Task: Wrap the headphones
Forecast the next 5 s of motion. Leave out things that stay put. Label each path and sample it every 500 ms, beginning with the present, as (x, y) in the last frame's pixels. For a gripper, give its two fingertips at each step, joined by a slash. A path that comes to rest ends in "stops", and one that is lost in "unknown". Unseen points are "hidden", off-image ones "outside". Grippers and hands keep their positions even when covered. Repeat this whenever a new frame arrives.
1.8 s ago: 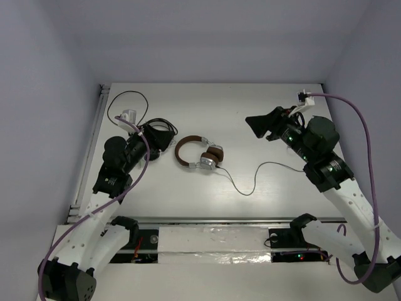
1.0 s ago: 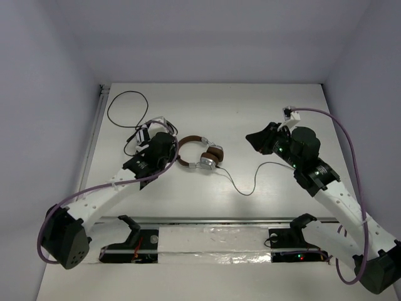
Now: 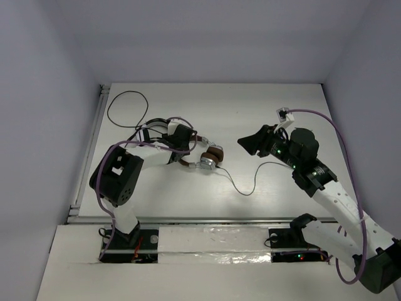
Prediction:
brown and silver wired headphones: (202, 153) (198, 137) (194, 120) (193, 109) (193, 105) (194, 105) (195, 103) (190, 114) (177, 145) (192, 158) (203, 165)
robot's left gripper: (172, 151)/(182, 150) (182, 147)/(184, 147) (173, 125)/(175, 124) (167, 109)/(170, 109) (166, 94)/(168, 93) (168, 95)/(170, 95) (171, 89)/(173, 88) (161, 113)/(163, 112) (148, 145)/(150, 144) (167, 153)/(169, 154) (180, 153)/(182, 154)
robot's right gripper: (238, 140)/(244, 139) (238, 140)/(244, 139) (235, 141)/(245, 139) (224, 144)/(231, 140) (226, 161)/(229, 154) (224, 168)/(226, 159) (222, 170)/(223, 165) (222, 166)/(222, 166) (230, 117)/(230, 117) (209, 107)/(209, 107) (204, 122)/(204, 122)

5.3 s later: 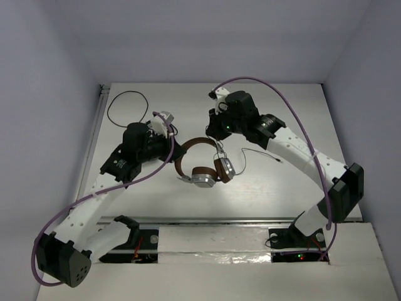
brown and silver wired headphones: (206, 163) (204, 157) (205, 146) (206, 139) (206, 133) (207, 118) (205, 103) (200, 109) (195, 130) (198, 143) (204, 149)
robot's left gripper: (185, 150)/(186, 151) (180, 143)/(182, 143) (181, 131)/(183, 131) (180, 125)/(182, 125) (179, 120)/(181, 121) (178, 105)/(180, 105) (179, 95)/(182, 95) (164, 104)/(166, 103) (163, 129)/(165, 128) (170, 145)/(172, 144) (174, 152)/(177, 152)
robot's right gripper: (207, 131)/(207, 131) (217, 130)/(217, 130) (211, 147)/(215, 145) (207, 146)/(214, 141) (205, 153)/(213, 148) (210, 166)/(215, 164) (211, 173)/(211, 173) (206, 191)/(206, 191) (214, 172)/(214, 172) (214, 151)/(214, 151) (228, 129)/(228, 129)

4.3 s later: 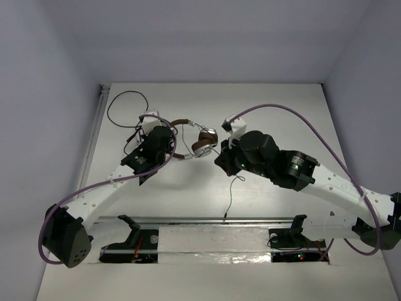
brown and silver wired headphones: (195, 140) (201, 146) (208, 153) (212, 153) (216, 146) (219, 136) (221, 127) (221, 122) (220, 113) (217, 128) (218, 145)
robot's left gripper: (163, 140)/(165, 139) (171, 151)/(174, 150) (180, 152)/(182, 152) (182, 145)/(184, 146) (186, 134)/(188, 134) (189, 124)/(191, 124) (189, 116)/(191, 116) (188, 114)/(191, 113) (187, 111)/(190, 110) (185, 123)/(187, 123) (187, 146)/(190, 145)
robot's right gripper: (215, 160)/(215, 160) (222, 140)/(222, 140) (230, 127)/(230, 127) (232, 133)/(234, 133) (221, 142)/(226, 140) (216, 150)/(222, 147) (217, 157)/(223, 156) (220, 162)/(220, 162) (207, 190)/(207, 190) (189, 201)/(189, 201) (191, 163)/(191, 163)

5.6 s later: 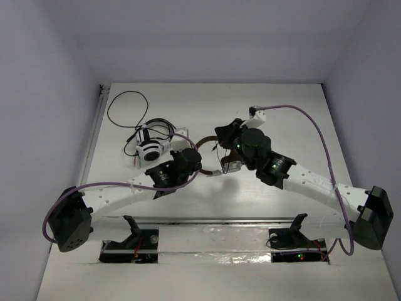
brown and silver wired headphones: (221, 156) (225, 159) (225, 164) (224, 163) (224, 155) (228, 139) (229, 148) (229, 144) (229, 131) (226, 133) (224, 141)
robot's left gripper: (193, 155)/(195, 155) (193, 158)/(196, 157) (195, 159)/(198, 159) (191, 159)/(194, 159) (192, 146)/(195, 146) (195, 129)/(198, 129) (198, 135)/(201, 135) (199, 133)/(202, 133) (199, 123)/(202, 122) (198, 127)/(200, 126) (199, 145)/(202, 144)
robot's right gripper: (217, 127)/(217, 127) (229, 117)/(234, 119) (232, 119)/(240, 123) (239, 128)/(241, 128) (251, 145)/(251, 145) (242, 146)/(248, 144) (240, 146)/(247, 142) (240, 144)/(240, 144) (227, 158)/(227, 158) (219, 163)/(219, 163) (214, 158)/(214, 158)

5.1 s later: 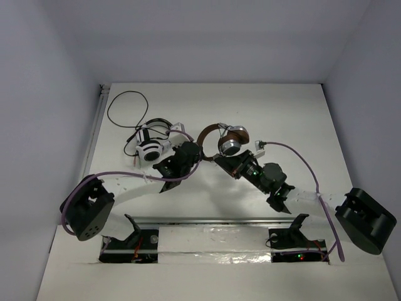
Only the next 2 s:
brown and silver wired headphones: (224, 142) (227, 156) (227, 167) stops
robot's left gripper: (199, 147)/(201, 146) (199, 160)/(201, 160) (200, 166)/(203, 165) (200, 167)/(203, 167) (192, 154)/(210, 153)
robot's right gripper: (215, 158)/(215, 158) (220, 168)/(220, 169) (223, 161)/(228, 166) (244, 141)/(250, 144) (276, 132)/(286, 137)

